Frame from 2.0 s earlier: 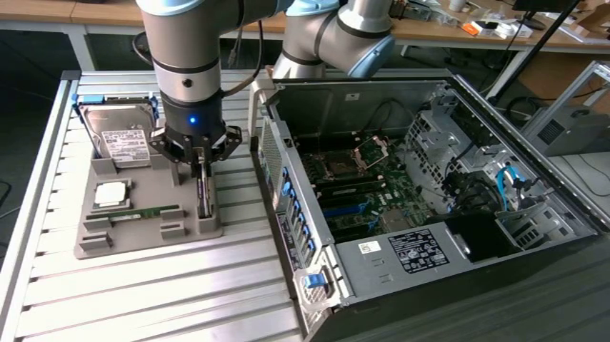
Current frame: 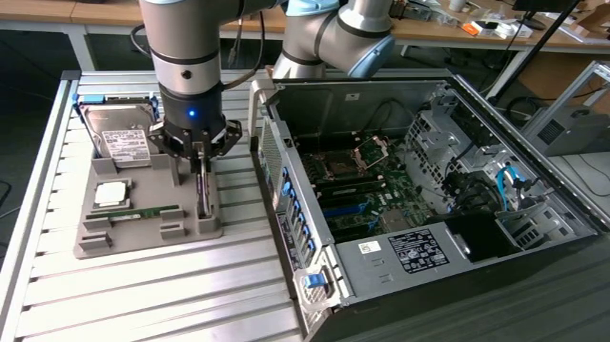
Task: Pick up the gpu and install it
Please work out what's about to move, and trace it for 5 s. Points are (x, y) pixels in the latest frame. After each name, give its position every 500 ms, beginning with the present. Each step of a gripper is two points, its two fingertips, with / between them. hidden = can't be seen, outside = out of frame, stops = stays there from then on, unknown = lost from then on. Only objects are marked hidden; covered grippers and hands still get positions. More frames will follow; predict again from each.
slim graphics card: (203, 182) (203, 181) (202, 179) (202, 177) (202, 176) (202, 174) (201, 172) stops
gripper: (207, 167)/(196, 167) (207, 165)/(196, 165) (206, 164)/(196, 164) (206, 162)/(195, 163) (206, 161)/(195, 161) (206, 159)/(195, 159) (206, 157)/(195, 158) stops

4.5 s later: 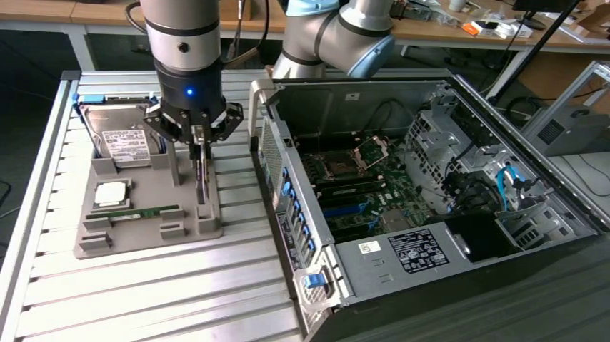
slim graphics card: (201, 168) (201, 167) (201, 167) (201, 166) (201, 165) (201, 164) (200, 162) (200, 161) (200, 158) stops
gripper: (206, 153)/(194, 153) (206, 152)/(194, 153) (206, 152)/(194, 152) (206, 151)/(194, 151) (206, 150)/(194, 150) (206, 149)/(194, 149) (206, 148)/(194, 148) (206, 146)/(194, 146) (205, 143)/(194, 144) stops

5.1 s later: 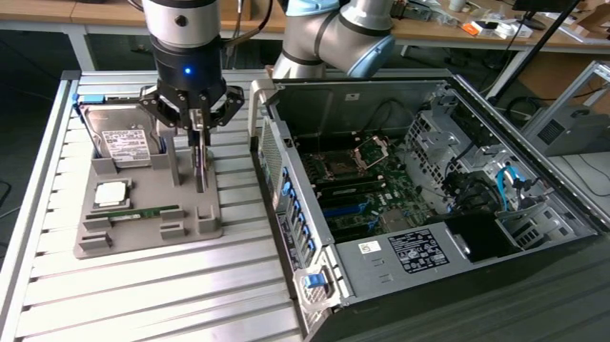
slim graphics card: (199, 155) (199, 152) (199, 150) (199, 147) (198, 143) (198, 140) (198, 138) (197, 135) (197, 132) stops
gripper: (205, 139)/(193, 140) (205, 137)/(193, 137) (205, 135)/(193, 135) (205, 133)/(192, 133) (204, 128)/(192, 128) (204, 125)/(192, 125) (204, 122)/(191, 122) (204, 120)/(191, 120) (203, 117)/(191, 117) (203, 115)/(191, 115) (203, 112)/(190, 112)

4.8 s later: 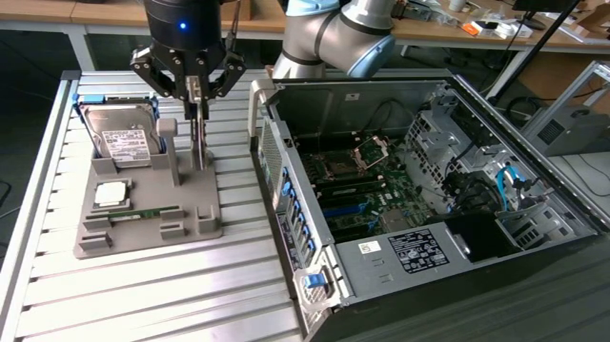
slim graphics card: (197, 128) (197, 126) (197, 123) (197, 121) (196, 119) (196, 118) (196, 118) (196, 118) (196, 115) (196, 113) (195, 110)
gripper: (203, 113)/(190, 113) (203, 111)/(190, 111) (203, 109)/(190, 109) (203, 106)/(190, 106) (203, 104)/(189, 104) (203, 103)/(189, 103) (203, 105)/(190, 105) (203, 105)/(190, 105) (203, 102)/(189, 102) (203, 99)/(189, 99) (203, 95)/(189, 95)

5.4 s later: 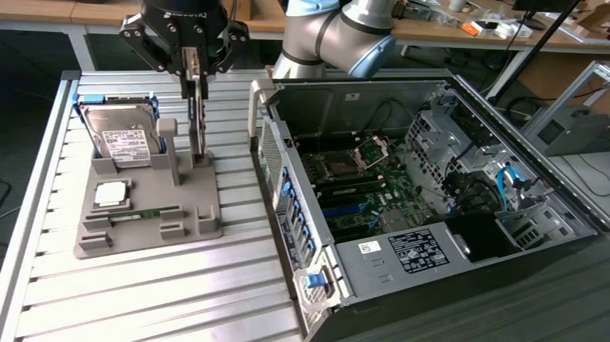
slim graphics card: (195, 106) (195, 103) (194, 100) (194, 99) (194, 97) (194, 95) (193, 93) (193, 90) stops
gripper: (202, 92)/(188, 92) (202, 89)/(188, 89) (202, 87)/(188, 86) (202, 85)/(187, 85) (202, 84)/(187, 84) (202, 82)/(187, 82) (201, 80)/(187, 80) (201, 78)/(187, 78) (201, 75)/(187, 75) stops

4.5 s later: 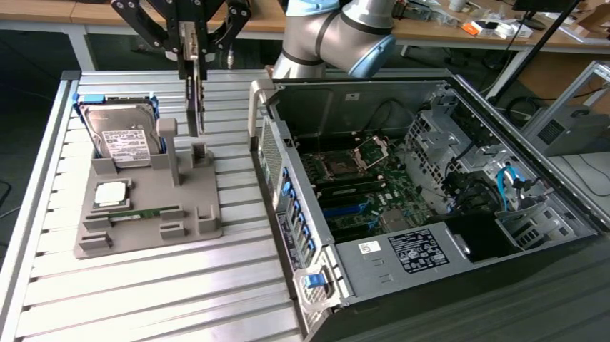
slim graphics card: (193, 85) (194, 87) (195, 89) (196, 91) (196, 93) (199, 94) (201, 95) (203, 95) stops
gripper: (201, 73)/(186, 73) (201, 73)/(186, 73) (202, 81)/(187, 81) (204, 81)/(189, 81) (205, 83)/(190, 82) (206, 83)/(191, 83) (206, 84)/(191, 84) (209, 85)/(194, 85) (213, 85)/(198, 85) stops

